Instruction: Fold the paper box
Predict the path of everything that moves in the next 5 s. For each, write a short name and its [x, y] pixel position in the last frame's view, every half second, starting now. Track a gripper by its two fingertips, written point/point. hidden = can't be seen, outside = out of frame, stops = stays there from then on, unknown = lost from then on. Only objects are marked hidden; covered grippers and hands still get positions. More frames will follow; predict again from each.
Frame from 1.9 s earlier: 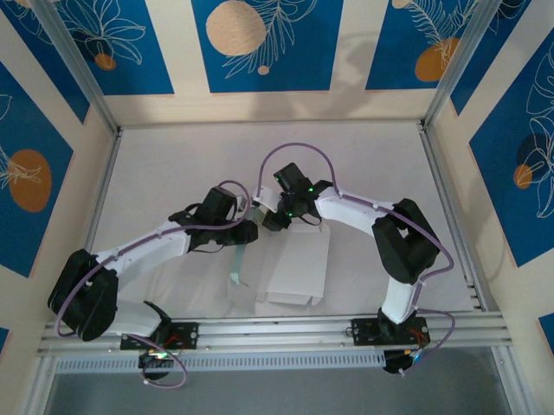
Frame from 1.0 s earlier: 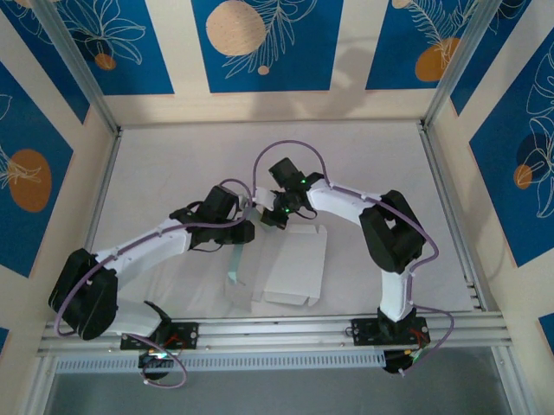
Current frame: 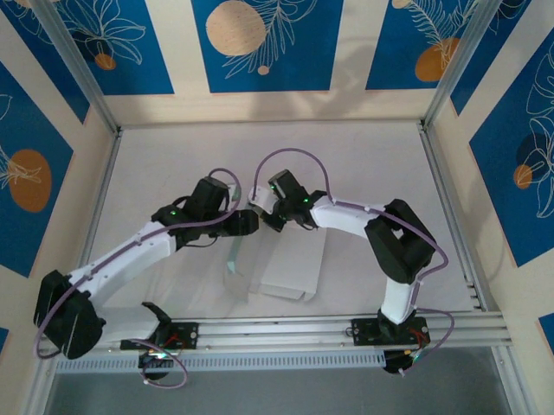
white and mint paper box: [274, 252] [275, 255] [276, 256] [277, 255] [275, 248] [273, 240] [271, 236] [269, 237] stops
robot's left gripper: [239, 225]/[257, 223] [228, 215]/[244, 213] [241, 220]/[253, 218] [241, 219]/[255, 217] [206, 196]/[222, 197] [201, 200]/[217, 192] [215, 214]/[227, 202] [225, 214]/[232, 206] [231, 208]/[231, 208] [228, 209]/[228, 209] [235, 206]/[235, 206]
robot's right gripper: [264, 214]/[265, 213] [267, 217]/[267, 217] [267, 218]/[268, 217] [269, 217]/[270, 216] [275, 204]/[276, 204] [289, 196]/[290, 196] [295, 203]/[296, 203] [293, 204]/[294, 204] [294, 209]/[295, 209] [289, 205]/[310, 199] [308, 187]/[321, 186]

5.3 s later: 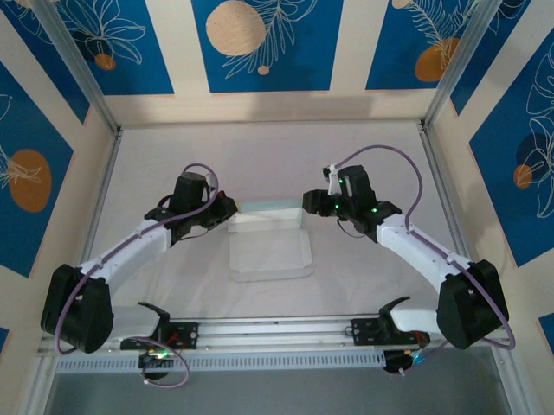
robot's left gripper: [237, 208]/[237, 208] [238, 208]/[238, 208] [238, 209]/[238, 209] [238, 209]/[238, 209] [240, 208]/[240, 208] [245, 208]/[246, 205] [247, 204]/[247, 203] [225, 205]/[232, 197] [214, 240]/[217, 238] [222, 230]/[230, 226] [229, 223]/[238, 218]
robot's right gripper: [305, 199]/[317, 199] [298, 207]/[307, 206] [298, 209]/[306, 210] [300, 198]/[309, 199] [300, 203]/[305, 203] stops

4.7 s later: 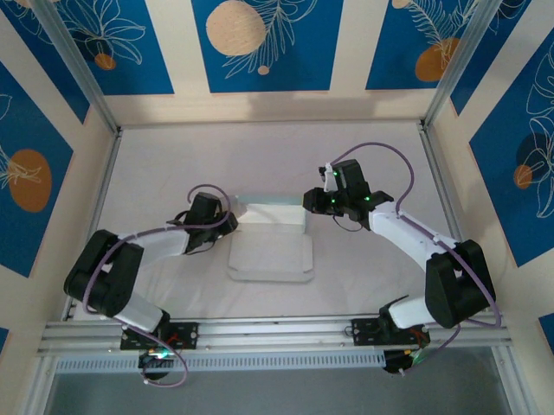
white and mint paper box: [267, 236] [266, 234] [264, 233] [264, 232] [263, 230] [260, 233] stops
robot's left gripper: [224, 227]/[234, 222] [234, 220]/[243, 216] [240, 219]/[249, 215] [243, 219]/[250, 216] [247, 221]/[254, 218] [234, 210]/[242, 209] [230, 214]/[235, 213] [229, 219]/[236, 216] [236, 216]/[242, 213] [240, 213]/[246, 210] [240, 215]/[247, 213]

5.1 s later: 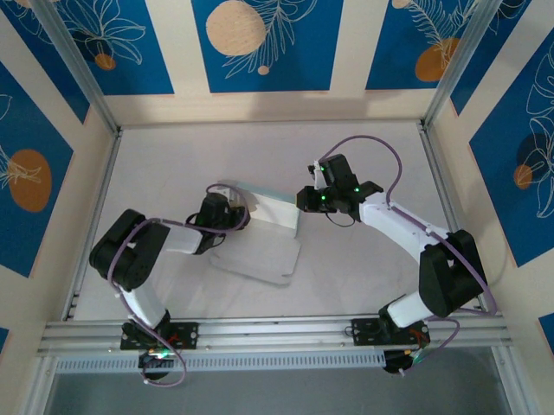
white and mint paper box: [256, 232] [257, 234] [258, 237] [259, 244] [260, 251] [264, 253] [269, 256] [269, 257] [268, 258] [274, 255] [280, 251]
robot's left gripper: [241, 215]/[248, 214] [242, 220]/[251, 221] [241, 224]/[250, 225] [235, 229]/[250, 231] [218, 223]/[234, 224] [189, 205]/[209, 200] [205, 205]/[221, 199] [199, 200]/[216, 194] [197, 200]/[214, 194] [198, 203]/[214, 197] [217, 206]/[230, 206]
robot's right gripper: [298, 202]/[302, 202] [299, 202]/[304, 202] [299, 203]/[303, 203] [299, 205]/[304, 205] [301, 206]/[309, 205] [298, 213]/[314, 213] [293, 211]/[316, 214] [279, 233]/[292, 204] [282, 231]/[282, 200] [281, 231]/[278, 213] [286, 219]/[284, 203]

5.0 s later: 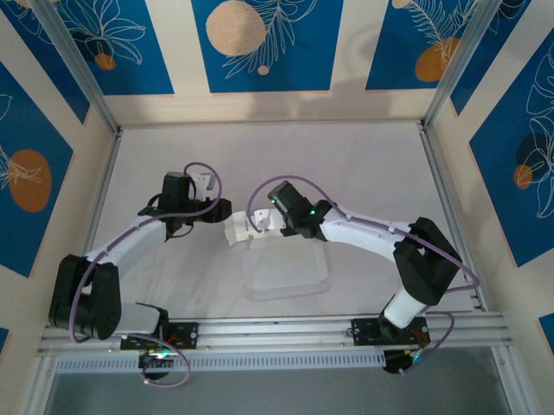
robot's left gripper: [217, 206]/[230, 206] [203, 199]/[219, 208] [208, 215]/[222, 226] [222, 220]/[234, 232] [236, 221]/[245, 234] [233, 216]/[241, 226] [231, 207]/[240, 217] [226, 202]/[236, 213] [223, 201]/[234, 211] stops
robot's right gripper: [286, 219]/[284, 203] [290, 220]/[288, 203] [287, 220]/[285, 203] [285, 220]/[285, 204] [284, 222]/[284, 205] [288, 219]/[290, 195] [321, 215]/[337, 202] [317, 226]/[333, 216] [317, 219]/[324, 215] [312, 218]/[325, 213] [308, 222]/[320, 217]

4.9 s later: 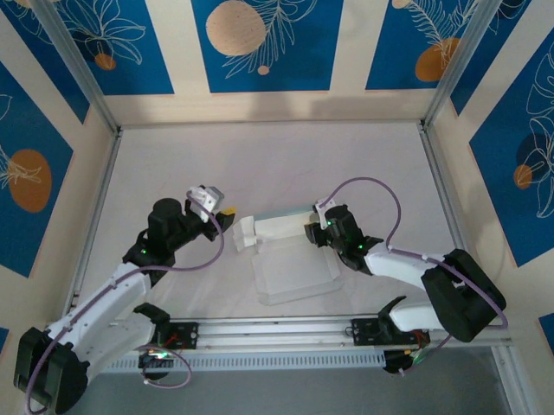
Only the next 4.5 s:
robot's left gripper: [222, 197]/[234, 207] [221, 196]/[234, 207] [219, 195]/[231, 205] [198, 187]/[214, 197] [217, 216]/[229, 222] [238, 223]/[248, 231] [251, 223]/[259, 231] [257, 219]/[265, 228] [259, 222]/[267, 232] [259, 220]/[268, 233]
robot's right gripper: [310, 224]/[322, 219] [305, 225]/[315, 221] [309, 224]/[312, 223] [317, 219]/[319, 219] [322, 215]/[324, 215] [322, 217]/[323, 217] [321, 217]/[322, 217] [321, 219]/[322, 219] stops

